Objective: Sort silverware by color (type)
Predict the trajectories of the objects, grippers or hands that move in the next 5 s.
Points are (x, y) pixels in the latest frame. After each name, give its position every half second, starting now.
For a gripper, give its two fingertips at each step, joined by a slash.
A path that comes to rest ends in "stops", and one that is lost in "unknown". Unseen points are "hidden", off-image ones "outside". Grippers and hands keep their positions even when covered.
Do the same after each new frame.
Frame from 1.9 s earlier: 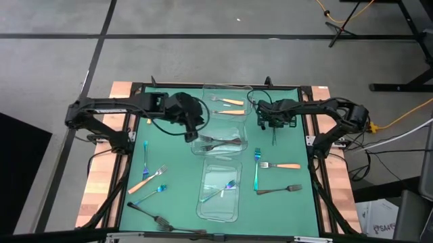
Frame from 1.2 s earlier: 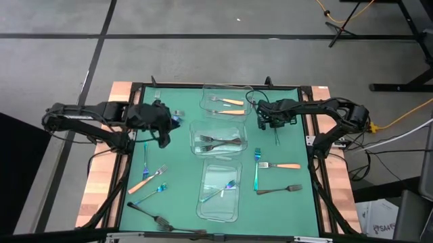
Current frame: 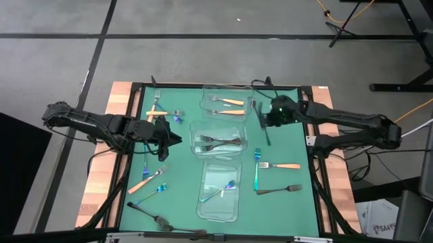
iridescent fork: (265, 126) (242, 141) (231, 164) (225, 185) (225, 188) (226, 188) (223, 186) (218, 190) (213, 195) stops
robot's left gripper: (182, 139)/(182, 141) (183, 139)/(183, 141) (184, 141)/(185, 143) (185, 143)/(185, 145) (185, 143)/(185, 145) (185, 143)/(185, 145) (185, 143)/(185, 145) (185, 143)/(185, 145) (182, 149)/(182, 152) (167, 162)/(167, 166) (158, 171)/(159, 175)
robot's right gripper: (262, 122)/(262, 122) (241, 135)/(241, 135) (230, 155)/(230, 155) (223, 178)/(223, 178) (223, 183)/(223, 183) (224, 183)/(224, 183) (224, 183)/(225, 182) (223, 183)/(225, 182) (222, 187)/(223, 185) (227, 183)/(227, 179) (228, 181)/(229, 177)

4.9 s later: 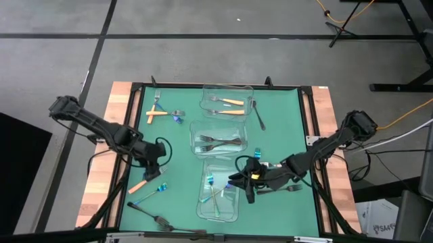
wooden-handled fork: (147, 180) (147, 180) (147, 180) (147, 179) (148, 178) (155, 178) (166, 180) hidden hidden hidden (218, 146)
robot's left gripper: (158, 171)/(160, 174) (155, 173)/(157, 177) (154, 172)/(156, 177) (154, 173)/(155, 176) (155, 174)/(155, 174) (161, 174)/(161, 175) (172, 176)/(172, 176) (185, 166)/(185, 166) (202, 152)/(202, 153) (214, 141)/(214, 142) (222, 133)/(222, 134)
robot's right gripper: (228, 182)/(229, 178) (229, 181)/(230, 178) (229, 181)/(230, 178) (229, 181)/(230, 178) (229, 181)/(230, 178) (229, 182)/(230, 178) (228, 179)/(229, 175) (228, 177)/(228, 174) (227, 168)/(229, 165) (224, 155)/(226, 152) (221, 151)/(223, 147)

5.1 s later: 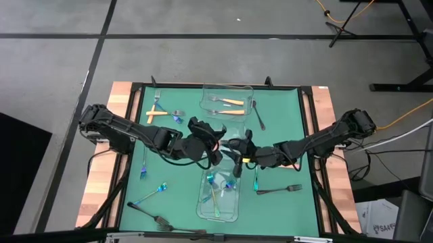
wooden-handled fork: (218, 146) (226, 143) (227, 143) (227, 143) (229, 142) (229, 136) (230, 111) (237, 88) (233, 93) (230, 98) (229, 99)
robot's left gripper: (223, 133)/(223, 134) (229, 133)/(229, 134) (229, 133)/(230, 134) (230, 136)/(231, 137) (225, 142)/(226, 143) (212, 153)/(213, 155) (210, 159)/(210, 161) stops
robot's right gripper: (221, 149)/(223, 145) (221, 143)/(223, 140) (221, 143)/(222, 142) (222, 143)/(222, 143) (223, 145)/(224, 145) (222, 139)/(223, 138) (227, 111)/(227, 110) (239, 85)/(239, 85) (235, 98)/(235, 98) (235, 103)/(235, 102) (235, 103)/(235, 102)

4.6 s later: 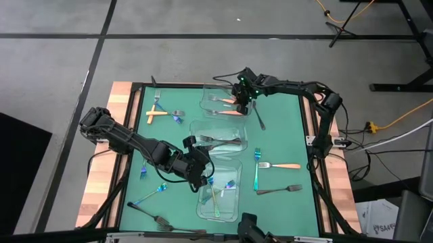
wooden-handled fork: (229, 99) (229, 99) (229, 99) (229, 102) (227, 108) stops
robot's left gripper: (210, 159)/(210, 160) (210, 159)/(210, 160) (210, 159)/(210, 160) (210, 159)/(210, 160) (210, 159)/(210, 160) (210, 156)/(211, 158) (199, 136)/(199, 138) (188, 121)/(189, 122) stops
robot's right gripper: (235, 103)/(235, 102) (235, 103)/(235, 102) (235, 103)/(235, 102) (235, 103)/(235, 101) (234, 104)/(235, 100) (235, 98)/(236, 94) (235, 104)/(235, 100) (249, 107)/(250, 101) (271, 101)/(274, 96) (266, 105)/(269, 102) (258, 108)/(261, 106)

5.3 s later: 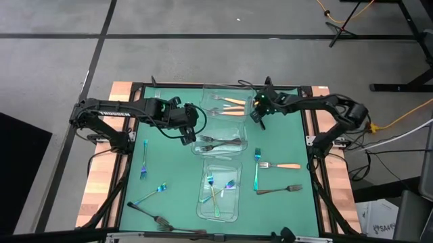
black fork: (258, 115) (258, 115) (260, 115) (261, 115) (269, 109) (259, 106) (237, 115) (221, 131) (220, 137) (220, 141) (220, 141)
robot's left gripper: (192, 120)/(192, 122) (192, 121)/(192, 123) (192, 121)/(192, 123) (192, 121)/(192, 123) (192, 121)/(192, 123) (192, 123)/(192, 124) (192, 126)/(193, 127) (192, 139)/(192, 140) (190, 150)/(190, 151) (187, 157)/(188, 159) (177, 167)/(178, 168)
robot's right gripper: (256, 110)/(259, 108) (255, 111)/(258, 109) (256, 111)/(257, 110) (257, 110)/(257, 110) (263, 104)/(264, 104) (252, 100)/(252, 100) (229, 113)/(230, 113) (220, 131)/(220, 131) (218, 137)/(218, 137) (219, 142)/(219, 142) (219, 141)/(219, 141)

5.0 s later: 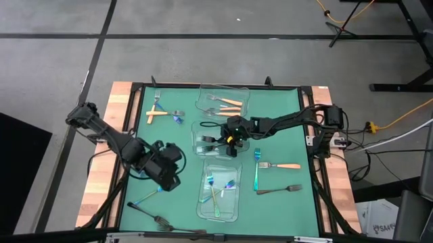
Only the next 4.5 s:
robot's left gripper: (177, 167)/(178, 168) (169, 174)/(169, 175) (164, 177)/(165, 178) (162, 188)/(163, 190) (156, 190)/(160, 195) (150, 189)/(153, 194) (149, 194)/(151, 198) (151, 192)/(153, 196) stops

